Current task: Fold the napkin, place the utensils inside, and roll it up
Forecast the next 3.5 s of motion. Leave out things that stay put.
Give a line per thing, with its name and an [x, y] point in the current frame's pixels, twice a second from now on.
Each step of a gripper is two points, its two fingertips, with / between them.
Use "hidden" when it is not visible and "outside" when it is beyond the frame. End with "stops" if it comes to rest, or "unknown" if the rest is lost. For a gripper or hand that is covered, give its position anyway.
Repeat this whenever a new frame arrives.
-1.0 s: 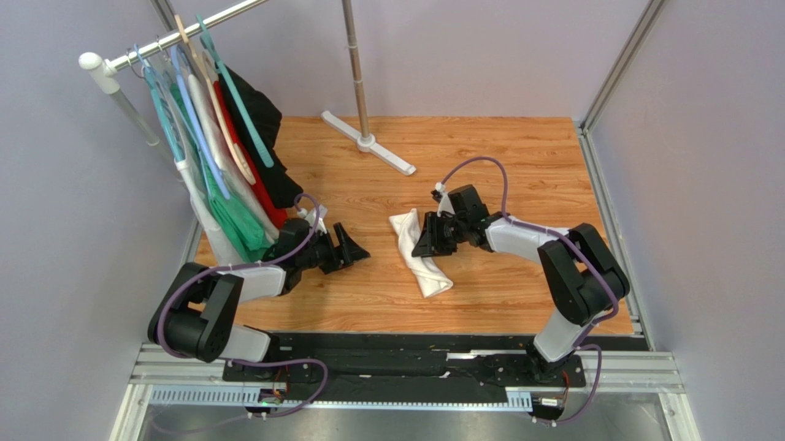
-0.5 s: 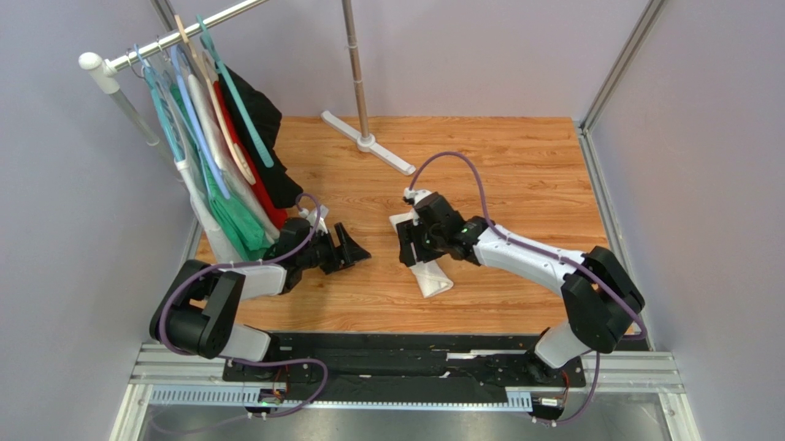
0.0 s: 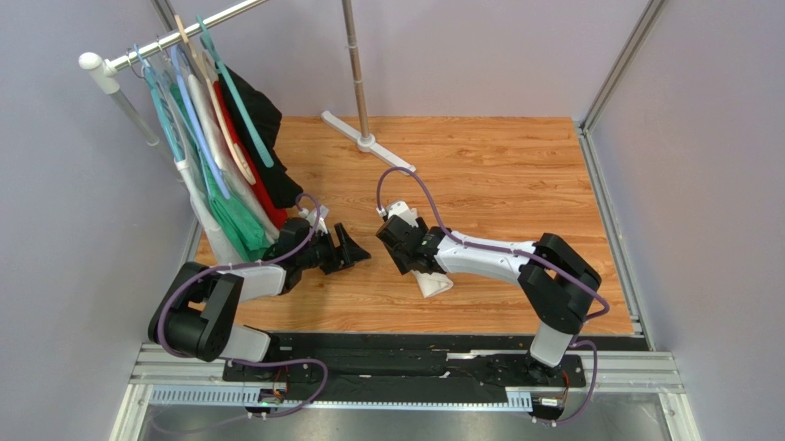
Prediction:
robot's left gripper: [353, 262]/[369, 255] [353, 262]/[369, 255] [353, 262]/[369, 255] [353, 262]/[369, 255] [352, 263]/[369, 256] [344, 252]/[363, 249] [327, 238]/[351, 249] [294, 252]/[321, 268]
robot's right gripper: [408, 259]/[427, 248] [414, 260]/[424, 254] [415, 257]/[415, 257] [413, 253]/[414, 253] [410, 254]/[425, 251] [409, 243]/[435, 239] [463, 218]/[491, 220] [484, 229]/[513, 230]

